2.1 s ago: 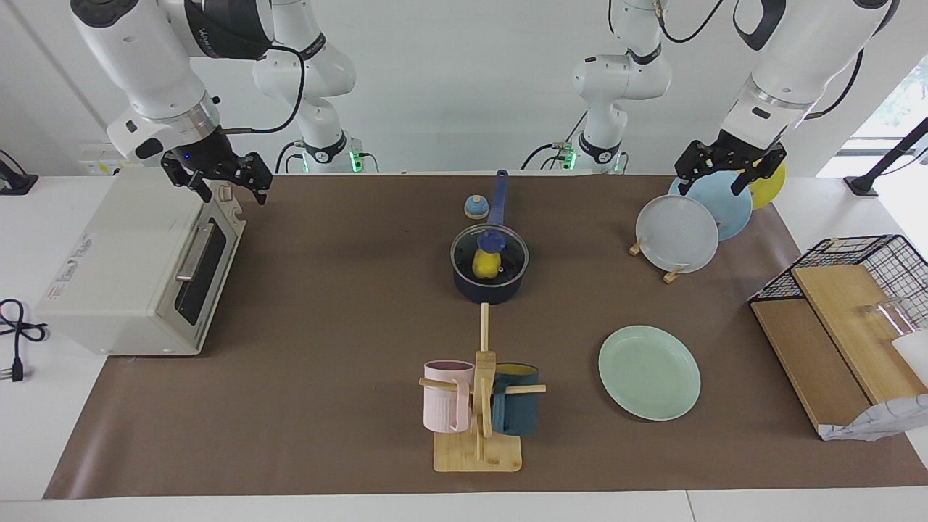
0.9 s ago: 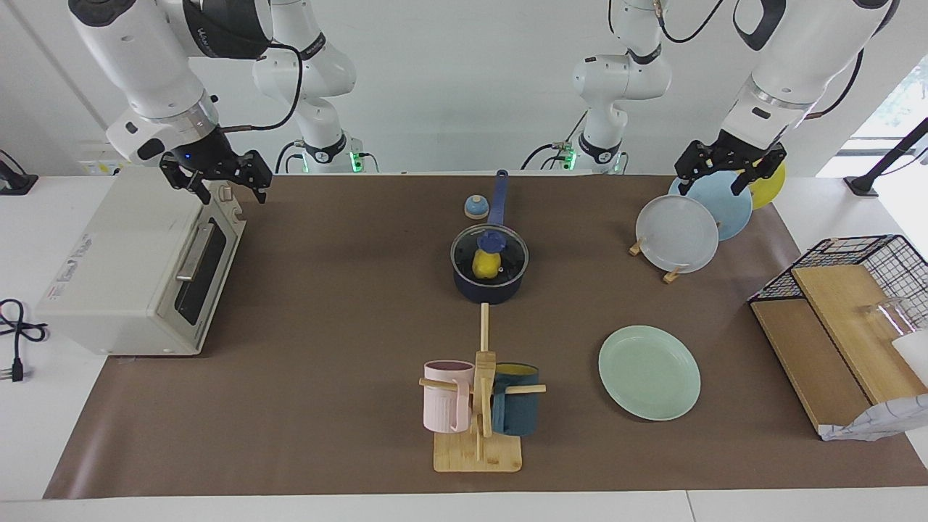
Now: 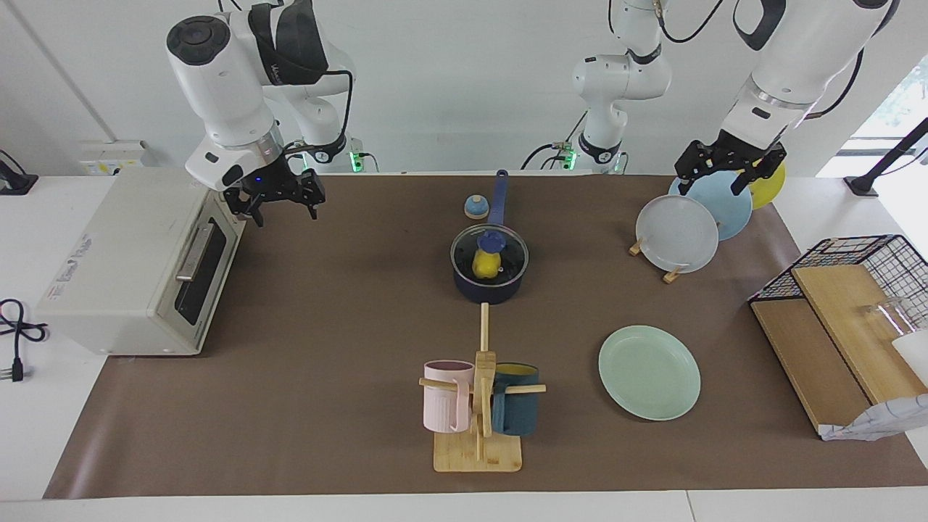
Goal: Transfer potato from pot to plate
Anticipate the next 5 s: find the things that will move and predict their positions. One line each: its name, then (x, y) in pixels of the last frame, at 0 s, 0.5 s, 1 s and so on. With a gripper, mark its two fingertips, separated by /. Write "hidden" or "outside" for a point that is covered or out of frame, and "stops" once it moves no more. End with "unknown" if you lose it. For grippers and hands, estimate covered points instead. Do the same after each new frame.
glass lid with blue knob: (489, 255) (489, 255) (489, 255) (489, 255) (489, 255) (489, 255) (489, 255) (467, 262) (405, 285) (345, 308) (324, 315)
robot's left gripper: (686, 191)/(735, 191) (686, 191)/(735, 191) (686, 191)/(735, 191) (694, 191)/(742, 189) (695, 190)/(743, 189) (695, 190)/(743, 189) (694, 191)/(742, 189) (692, 191)/(740, 189) (661, 192)/(708, 189) (520, 228)/(559, 220) (486, 266)/(523, 258)
robot's right gripper: (262, 223)/(312, 216) (277, 240)/(326, 233) (368, 231)/(414, 224) (457, 251)/(500, 247) (473, 252)/(514, 248) (472, 250)/(511, 247) (476, 252)/(503, 250) (472, 253)/(499, 250) (391, 283)/(420, 276) (322, 303)/(349, 293) (309, 318)/(335, 307)

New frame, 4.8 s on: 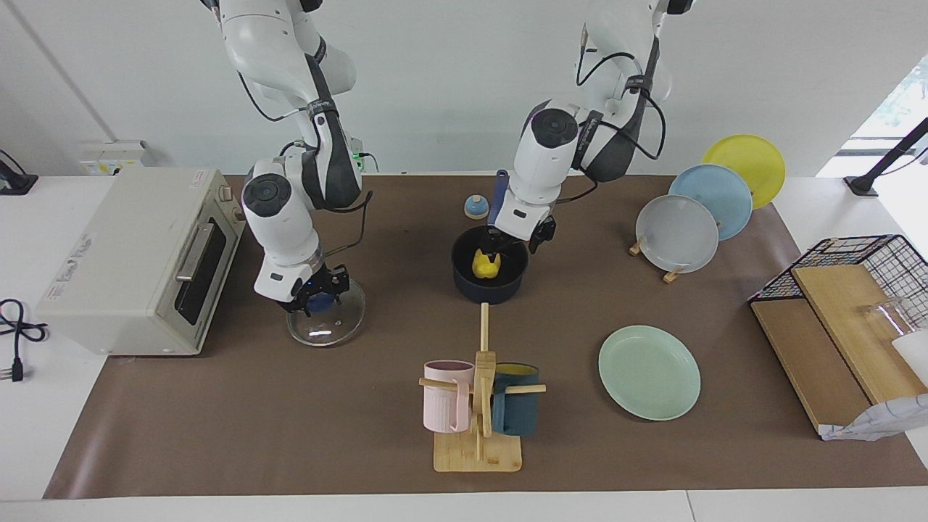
yellow potato: (486, 262) (486, 262) (486, 262) (485, 262) (484, 263) (483, 264) (496, 260) (541, 253) (618, 280) (650, 343) (659, 378)
robot's left gripper: (492, 260)/(529, 252) (478, 260)/(515, 254) (469, 257)/(506, 254) (463, 260)/(499, 258) (462, 260)/(497, 258) (469, 260)/(492, 259) (484, 261)/(508, 259) (516, 241)/(543, 238) (613, 269)/(641, 268) (645, 340)/(673, 339) (647, 369)/(674, 369)
robot's right gripper: (310, 313)/(336, 302) (307, 319)/(336, 307) (267, 274)/(315, 263) (216, 214)/(269, 208) (189, 210)/(242, 208) (184, 201)/(237, 201) stops

